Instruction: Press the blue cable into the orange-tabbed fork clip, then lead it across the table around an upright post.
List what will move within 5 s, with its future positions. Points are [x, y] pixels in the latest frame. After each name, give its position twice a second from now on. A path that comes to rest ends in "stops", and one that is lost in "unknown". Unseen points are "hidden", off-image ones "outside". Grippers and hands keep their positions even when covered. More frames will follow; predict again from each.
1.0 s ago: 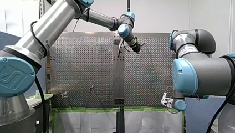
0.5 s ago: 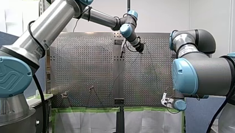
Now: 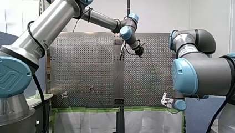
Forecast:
robot's left gripper: [142, 54] [139, 52] [134, 44] [127, 46] [123, 52] [121, 59] [120, 64] [116, 69] [112, 73] stops

